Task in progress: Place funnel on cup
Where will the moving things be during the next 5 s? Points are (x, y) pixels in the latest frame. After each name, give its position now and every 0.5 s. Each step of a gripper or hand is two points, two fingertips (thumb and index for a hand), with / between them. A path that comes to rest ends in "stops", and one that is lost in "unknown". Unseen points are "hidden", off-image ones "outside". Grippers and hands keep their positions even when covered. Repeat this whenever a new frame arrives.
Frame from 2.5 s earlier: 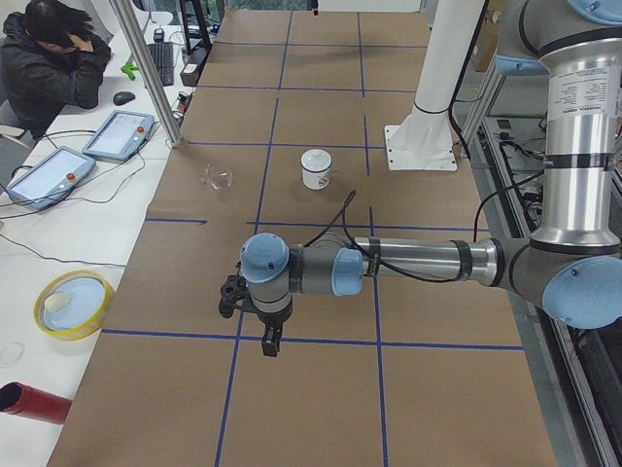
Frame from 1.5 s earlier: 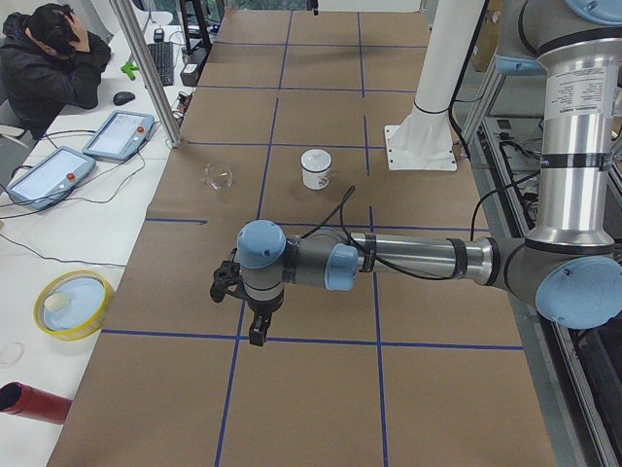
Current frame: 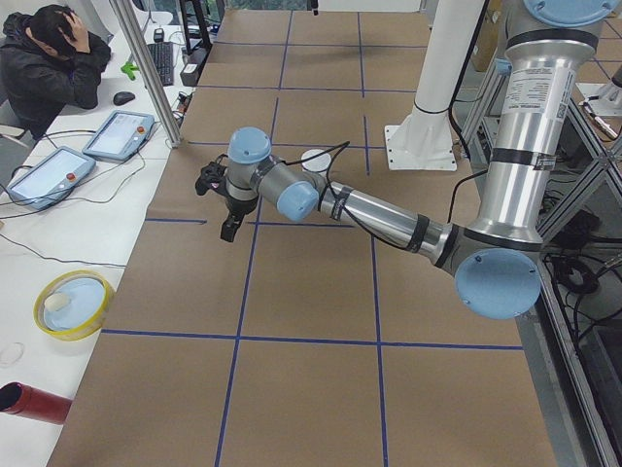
white round lid: (316, 160) (316, 160) (316, 160) (316, 160) (316, 160) (316, 160) (316, 160) (312, 158) (307, 154) (310, 169) (314, 189)
robot's left gripper: (230, 240)/(245, 215) (271, 191)/(274, 168) (296, 164)/(295, 146) (315, 161)/(313, 143) (317, 159)/(316, 148) (317, 160)/(316, 148) (317, 160)/(315, 149) (315, 157)/(314, 150) (304, 148)/(305, 141) (315, 170)/(315, 162) (321, 199)/(321, 191)

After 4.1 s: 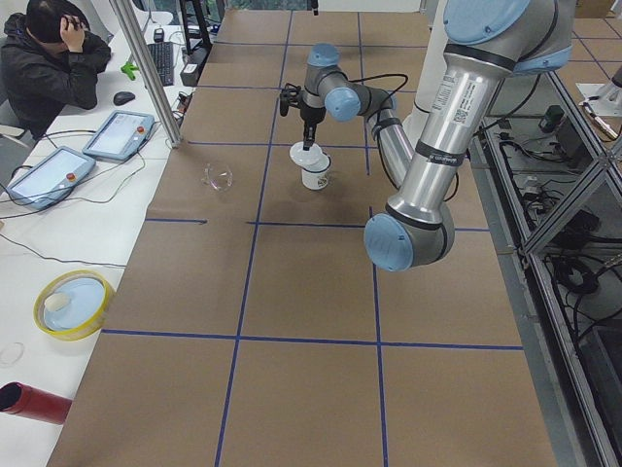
white round lid: (306, 154) (311, 174) (315, 193) (319, 208) stops
seated person's hand: (63, 34)/(62, 19) (62, 34)/(61, 21) (61, 35)/(61, 22) (60, 36)/(60, 23) (60, 39)/(61, 28) (60, 48)/(62, 39) outside outside outside outside outside
robot's left gripper: (306, 151)/(306, 143) (318, 178)/(319, 170) (321, 203)/(321, 195) (320, 207)/(320, 199) (319, 208)/(320, 193) (292, 191)/(287, 169) (255, 174)/(242, 152) (232, 169)/(217, 150) (222, 172)/(207, 155) (210, 175)/(201, 165) (205, 169)/(203, 167)

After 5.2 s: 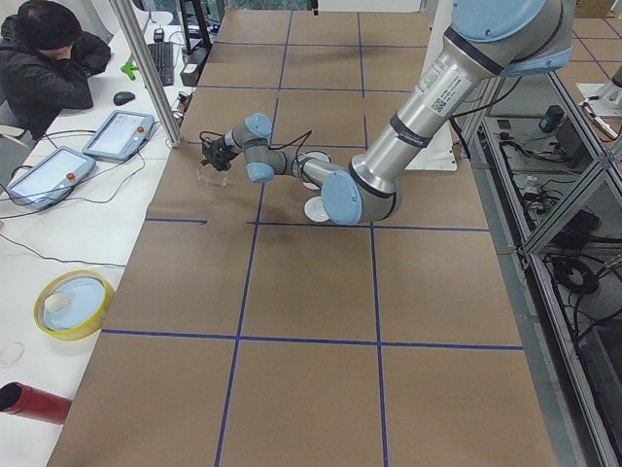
clear glass funnel: (213, 175) (235, 149) (259, 126) (298, 127) (305, 138) (311, 149) (316, 158) stops
robot's left gripper: (204, 164)/(204, 163) (214, 135)/(214, 134) (249, 113)/(248, 112) (290, 118)/(289, 117) (309, 137)/(308, 136) (306, 146)/(306, 146) (309, 150)/(309, 150) (310, 151)/(308, 148) (308, 156)/(302, 143) (266, 190)/(274, 171) (249, 271)/(266, 246)

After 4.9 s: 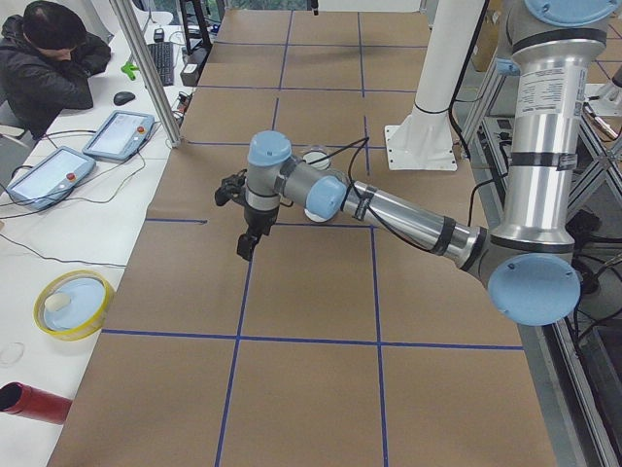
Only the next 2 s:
robot's left gripper: (247, 261)/(265, 237) (279, 331)/(293, 298) (296, 349)/(306, 313) stops

